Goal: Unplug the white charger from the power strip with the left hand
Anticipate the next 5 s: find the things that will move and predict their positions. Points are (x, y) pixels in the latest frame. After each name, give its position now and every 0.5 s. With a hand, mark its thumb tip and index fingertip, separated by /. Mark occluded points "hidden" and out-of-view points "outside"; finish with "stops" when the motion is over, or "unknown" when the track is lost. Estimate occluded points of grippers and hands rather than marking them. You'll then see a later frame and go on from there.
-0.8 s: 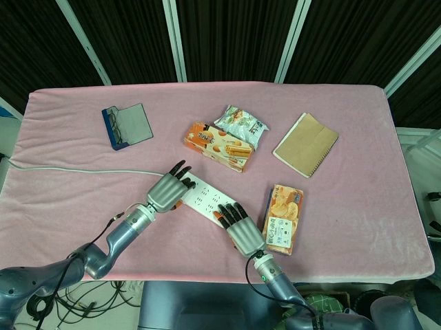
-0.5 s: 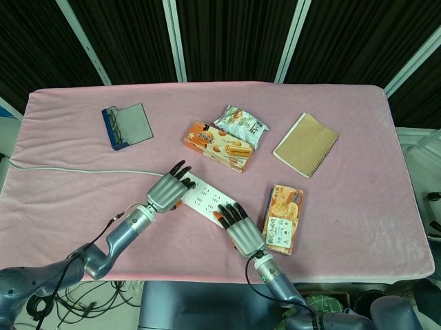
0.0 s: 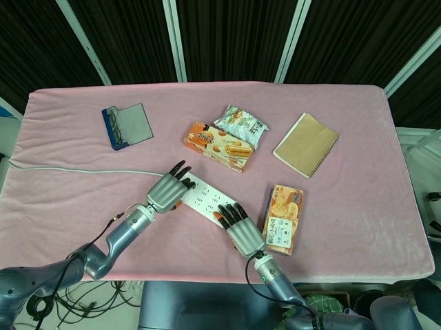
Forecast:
white charger: (185, 192) (185, 192) (185, 192) (185, 192) (185, 192) (186, 191) (187, 185) (187, 179) (141, 187) (105, 201) (117, 216)
left robot hand: (181, 201)/(195, 184) (182, 201)/(196, 185) (183, 201)/(197, 185) (182, 201)/(196, 185) (182, 201)/(196, 185) (181, 199)/(195, 181) (182, 193)/(195, 175) (183, 188)/(195, 169) (136, 197)/(149, 177) (100, 209)/(115, 191) (93, 215)/(113, 191)
right robot hand: (232, 241)/(214, 212) (232, 241)/(214, 212) (232, 241)/(214, 213) (232, 241)/(214, 213) (232, 241)/(214, 214) (232, 241)/(214, 213) (233, 242)/(215, 214) (233, 242)/(215, 214) (231, 232)/(214, 203) (263, 203)/(249, 174) (308, 192)/(301, 157)

